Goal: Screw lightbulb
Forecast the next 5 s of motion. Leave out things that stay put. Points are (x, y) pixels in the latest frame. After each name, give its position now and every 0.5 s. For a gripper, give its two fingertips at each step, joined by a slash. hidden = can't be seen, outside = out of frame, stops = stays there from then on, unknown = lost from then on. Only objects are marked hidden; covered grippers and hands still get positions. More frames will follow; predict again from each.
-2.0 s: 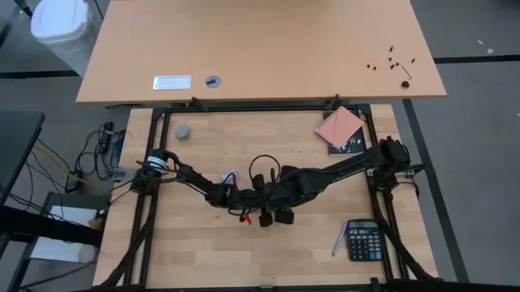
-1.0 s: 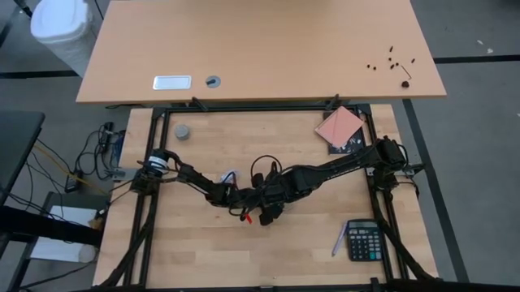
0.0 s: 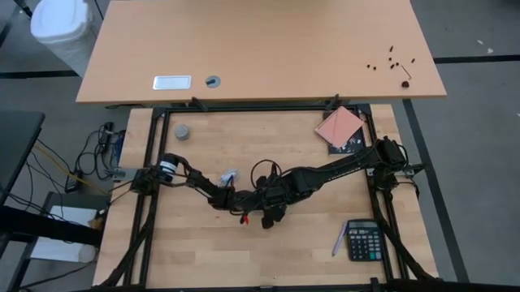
robot's right gripper: (276, 203)/(285, 191) (277, 205)/(287, 192) (279, 204)/(287, 192) (284, 208)/(284, 193) (290, 206)/(278, 196) (291, 204)/(277, 197) (292, 213)/(282, 193) (277, 207)/(286, 188) (278, 201)/(292, 187) (278, 199)/(291, 185) (282, 202)/(287, 190)

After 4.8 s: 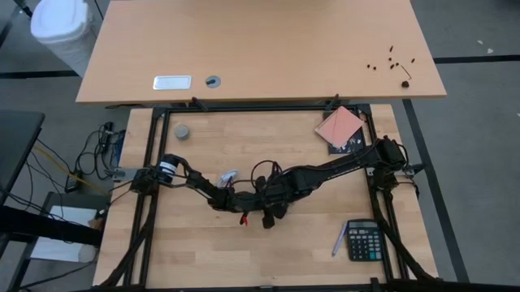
robot's right gripper: (280, 200)/(289, 188) (287, 208)/(283, 192) (288, 205)/(279, 193) (278, 209)/(283, 188) (275, 202)/(289, 188) (275, 200)/(289, 185) (272, 199)/(287, 187) (276, 202)/(290, 190) (274, 197)/(287, 186) (274, 196)/(284, 185) (271, 199)/(282, 187)

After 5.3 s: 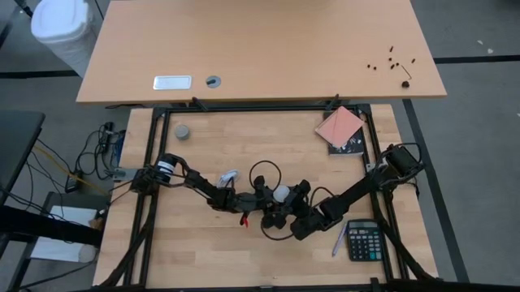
white lightbulb: (282, 194) (282, 195) (284, 198) (284, 197) (283, 200) (281, 208) (279, 217) (281, 212) (283, 208) (284, 202) (282, 192)
round lamp socket base with white cord: (281, 203) (281, 204) (282, 205) (282, 205) (282, 207) (281, 212) (280, 217) (281, 215) (282, 213) (282, 209) (281, 202)
robot's left gripper: (282, 194)/(285, 202) (282, 194)/(285, 203) (283, 196)/(285, 205) (283, 196)/(285, 205) (284, 198)/(285, 207) (285, 209)/(284, 219) (284, 218)/(282, 228) (285, 217)/(283, 226) (285, 215)/(283, 224) (285, 203)/(285, 212) (282, 192)/(285, 201)
robot's right gripper: (268, 199)/(279, 186) (270, 198)/(279, 185) (277, 204)/(285, 191) (275, 204)/(284, 190) (277, 206)/(283, 193) (279, 214)/(281, 203) (279, 223)/(275, 212) (290, 212)/(285, 199) (299, 213)/(297, 197) (295, 214)/(296, 198) (291, 204)/(295, 188)

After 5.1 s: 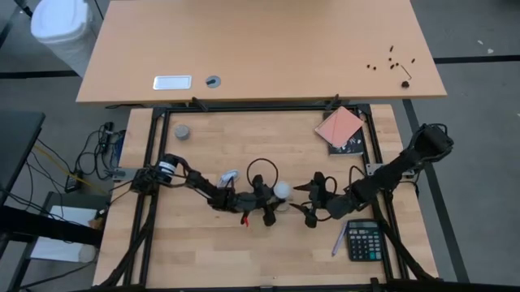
robot's right gripper: (290, 203)/(294, 188) (280, 199)/(285, 184) (291, 185)/(299, 171) (283, 202)/(286, 188) (282, 195)/(287, 181) (289, 198)/(293, 185) (282, 198)/(286, 184) (292, 191)/(298, 178) (284, 201)/(288, 188) (281, 196)/(284, 179) (290, 187)/(296, 174)

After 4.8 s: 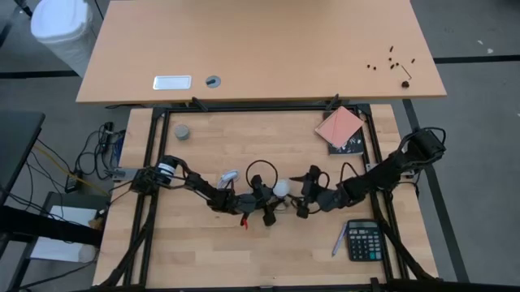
white lightbulb: (281, 189) (279, 195) (280, 193) (281, 193) (281, 193) (281, 194) (279, 196) (283, 192) (295, 183) (302, 181) (302, 181)
robot's left gripper: (281, 194)/(284, 203) (281, 195)/(284, 204) (281, 195)/(284, 203) (281, 195)/(284, 203) (281, 195)/(284, 203) (281, 195)/(284, 203) (281, 195)/(284, 203) (282, 197)/(284, 206) (278, 188)/(283, 201) (271, 186)/(275, 200) (262, 195)/(265, 209)
robot's right gripper: (285, 192)/(290, 177) (290, 198)/(295, 184) (283, 199)/(286, 184) (289, 197)/(293, 184) (280, 202)/(284, 184) (271, 199)/(276, 182) (272, 199)/(274, 188) (275, 198)/(277, 186) (292, 185)/(296, 175) (299, 188)/(304, 181) (300, 190)/(306, 181)

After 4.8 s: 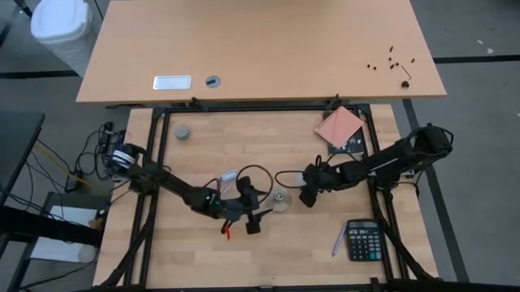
robot's left gripper: (269, 192)/(272, 206) (245, 186)/(247, 199) (234, 166)/(237, 179) (234, 183)/(232, 198) (218, 176)/(216, 189) (218, 185)/(216, 199) (215, 202)/(210, 214) (213, 200)/(207, 212) (212, 196)/(205, 206) (206, 198)/(202, 208) (206, 194)/(200, 204)
robot's right gripper: (301, 189)/(307, 182) (301, 188)/(307, 177) (302, 182)/(309, 171) (306, 184)/(306, 170) (331, 191)/(325, 173) (331, 200)/(325, 183) stops

